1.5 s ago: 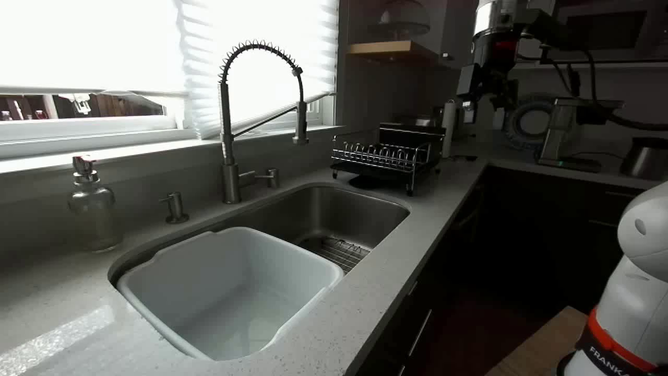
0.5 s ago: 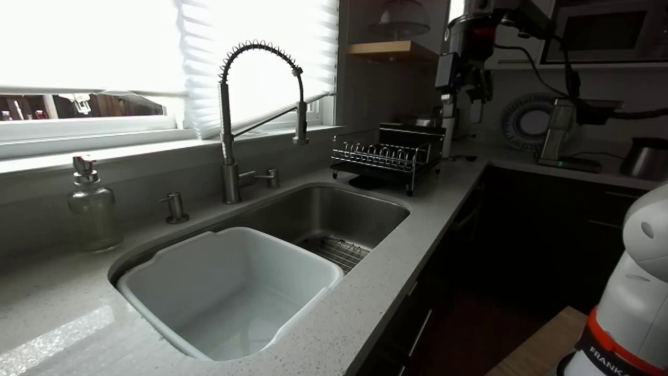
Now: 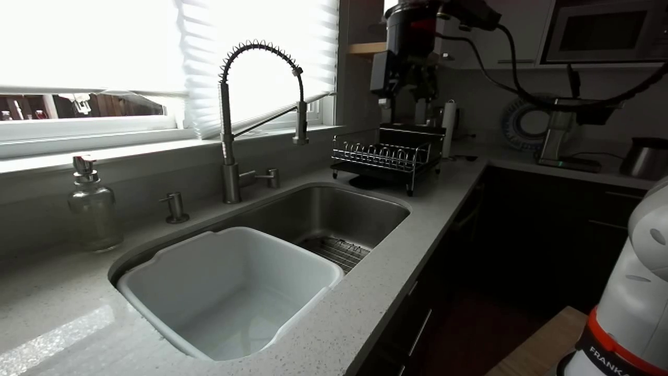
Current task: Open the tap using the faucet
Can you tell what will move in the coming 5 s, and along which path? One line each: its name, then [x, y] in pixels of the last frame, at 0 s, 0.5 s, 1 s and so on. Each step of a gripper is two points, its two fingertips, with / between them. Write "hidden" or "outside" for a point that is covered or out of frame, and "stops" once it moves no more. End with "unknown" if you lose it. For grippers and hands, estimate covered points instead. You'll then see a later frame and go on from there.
gripper: [421, 125]/[391, 125] [364, 146]/[335, 148] [332, 144]/[305, 148] [308, 149]/[284, 156] [307, 149]/[282, 155] [303, 158]/[279, 165] [286, 170]/[264, 176] [282, 172]/[261, 179] [284, 171]/[264, 178] [285, 173]/[266, 181] [278, 172]/[258, 180]

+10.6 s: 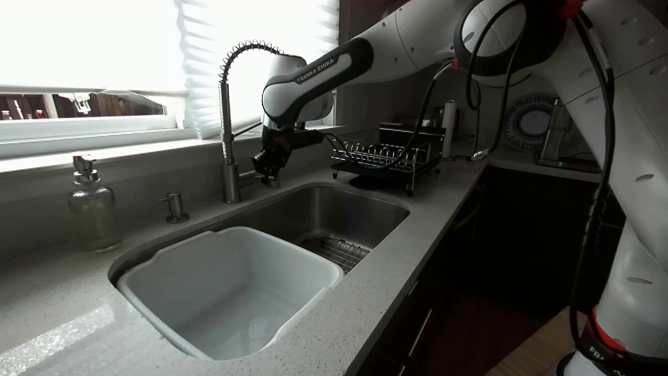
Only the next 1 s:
gripper: [272, 180]/[265, 183] [295, 172]/[275, 179] [321, 148]/[297, 151]

